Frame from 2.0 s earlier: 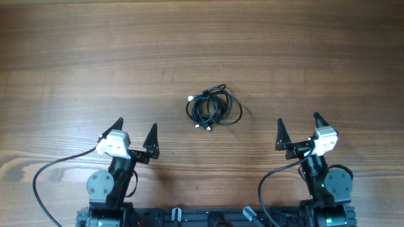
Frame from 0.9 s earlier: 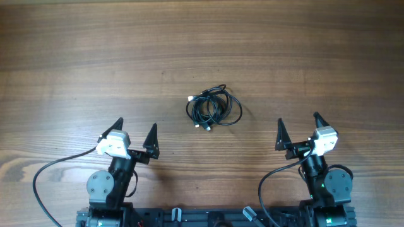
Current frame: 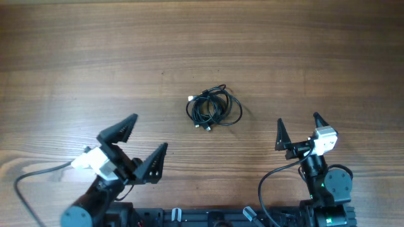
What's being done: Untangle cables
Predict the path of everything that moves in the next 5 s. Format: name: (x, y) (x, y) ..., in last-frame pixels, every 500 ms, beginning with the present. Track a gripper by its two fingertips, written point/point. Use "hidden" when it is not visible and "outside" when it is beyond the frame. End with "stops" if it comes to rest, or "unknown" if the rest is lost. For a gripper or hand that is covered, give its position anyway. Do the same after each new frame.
thick black cable: (217, 106) (217, 106) (217, 106) (217, 106) (215, 104) (213, 98) (210, 92) (211, 91) (225, 92) stops
thin black looped cable: (208, 107) (208, 107) (208, 107) (208, 107) (207, 104) (206, 97) (205, 91) (200, 88) (204, 88) stops
thin black USB cable: (208, 110) (208, 110) (208, 110) (208, 110) (208, 107) (208, 100) (208, 92) stops
robot's left gripper: (135, 114)/(163, 140) (150, 97)/(176, 93) (158, 107)/(186, 102) (165, 109)/(193, 105) (167, 107)/(194, 101) (166, 106)/(193, 100) (165, 106)/(192, 100) (162, 100)/(179, 95) (177, 106)/(201, 93) (201, 103)/(218, 88) (204, 91)/(207, 89)
robot's right gripper: (280, 119)/(313, 113) (280, 119)/(314, 113) (282, 115)/(304, 114) (234, 101)/(248, 117) (232, 113)/(253, 128) (220, 106)/(220, 106) (212, 87)/(212, 87) (217, 86)/(217, 86) (231, 84)/(231, 84) stops

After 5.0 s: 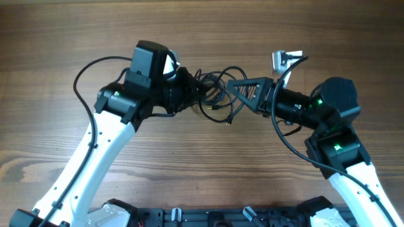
thick black cable: (222, 93) (218, 82) (278, 79) (239, 74) (232, 87) (229, 74) (216, 56) (236, 53) (299, 47) (305, 80) (312, 84)
robot's left gripper: (204, 91)/(207, 89) (174, 74)/(174, 74) (112, 85)/(118, 80) (161, 91)/(180, 68) (215, 91)/(222, 75) (200, 88)/(200, 88) (170, 48)/(170, 47) (142, 65)/(148, 54) (150, 99)/(167, 72) (167, 113)/(192, 93) (168, 113)/(194, 94)
robot's right gripper: (228, 84)/(228, 84) (243, 81)/(243, 81) (255, 66)/(255, 66) (239, 72)/(239, 72) (232, 74)/(232, 74) (241, 70)/(241, 70) (243, 70)/(243, 70) (248, 59)/(248, 59) (309, 29)/(309, 29) (289, 67)/(289, 67) (331, 75)/(331, 75)

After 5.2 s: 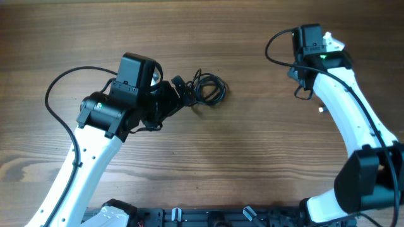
thick black cable: (316, 85) (294, 91) (294, 91) (294, 91) (271, 75) (242, 59) (230, 49) (242, 45) (223, 53) (188, 66) (188, 66)
thin black USB cable: (209, 90) (209, 90) (209, 90) (209, 90) (209, 90) (212, 96) (217, 105) (228, 106) (234, 103) stops
robot's left gripper: (168, 113)/(194, 94) (167, 112)/(193, 93) (166, 112)/(192, 93) (165, 112)/(191, 93) (165, 112)/(191, 93) (169, 96)/(189, 74) (185, 70)/(194, 46) (183, 74)/(191, 47) (180, 67)/(185, 39) (161, 57)/(162, 36) (146, 43)/(146, 42)
robot's right gripper: (311, 75)/(311, 76) (244, 68)/(264, 81) (261, 68)/(284, 84) (281, 74)/(291, 80) (276, 70)/(276, 70) (241, 55)/(242, 54) (253, 76)/(253, 76) (262, 47)/(262, 47) (233, 64)/(234, 64) (214, 73)/(214, 73) (215, 72)/(215, 72)

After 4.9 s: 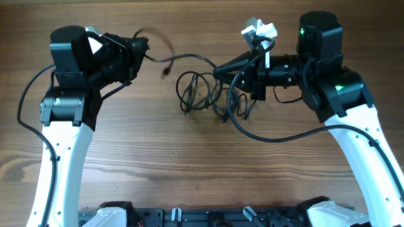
thick black cable: (188, 69) (188, 54) (187, 33) (186, 23) (182, 27) (181, 28) (188, 32) (220, 47) (249, 56) (275, 52) (309, 44)
robot's left gripper: (146, 46)/(146, 39) (134, 26)/(134, 26) outside (126, 0)/(126, 0) (123, 8)/(123, 8) (125, 9)/(125, 9) (125, 9)/(125, 9) (129, 71)/(130, 46) (127, 91)/(140, 62) (140, 71)/(143, 39) (140, 82)/(147, 51)
robot's right gripper: (215, 73)/(215, 73) (225, 51)/(237, 48) (210, 66)/(224, 60) (184, 64)/(192, 60) (238, 50)/(242, 50) (194, 58)/(207, 62) (198, 55)/(198, 55) (247, 53)/(247, 53) (258, 50)/(259, 50) (281, 37)/(281, 37) outside

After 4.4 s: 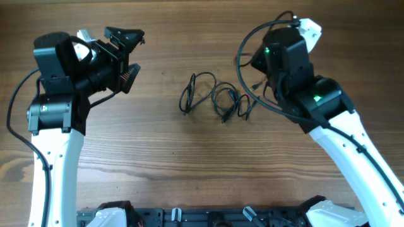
thick black cable: (268, 54) (302, 46) (337, 38) (352, 41) (350, 45) (343, 41) (336, 36) (332, 32) stops
robot's left gripper: (139, 66)/(142, 34) (140, 81)/(146, 50) (155, 84)/(170, 57) (161, 85)/(179, 60) (160, 85)/(178, 60) (161, 87)/(180, 62) (161, 87)/(180, 62) (161, 87)/(180, 61) (162, 85)/(180, 60) (155, 93)/(174, 67) (147, 99)/(169, 75)
robot's right gripper: (272, 44)/(272, 45) outside (360, 7)/(379, 25) (380, 45)/(397, 71) (366, 61)/(369, 66) (352, 8)/(358, 33) (339, 58)/(357, 78) (336, 50)/(340, 55) (359, 17)/(374, 40) (336, 44)/(359, 68) (247, 94)/(273, 109)

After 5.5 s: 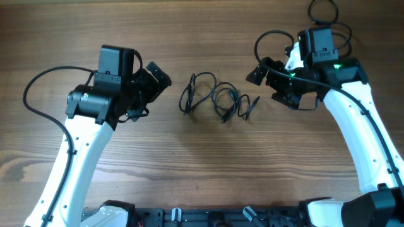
thin black USB cable: (234, 103) (234, 103) (234, 103) (234, 103) (234, 103) (234, 103) (234, 103) (234, 103) (223, 105) (221, 98) (199, 89)
robot's left gripper: (146, 102)/(168, 78) (145, 101)/(168, 78) (145, 101)/(168, 78) (145, 101)/(168, 78) (145, 101)/(168, 78) (145, 103)/(168, 80) (144, 106)/(168, 83) (144, 107)/(167, 84) (144, 107)/(167, 84) (154, 107)/(176, 87) (168, 110)/(189, 88)
robot's right gripper: (248, 78)/(272, 95) (256, 72)/(277, 95) (257, 71)/(278, 95) (257, 71)/(278, 95) (257, 71)/(278, 95) (246, 70)/(267, 93) (245, 95)/(273, 109) (244, 110)/(257, 115) (241, 110)/(241, 110) (243, 95)/(243, 95) (222, 86)/(222, 86)

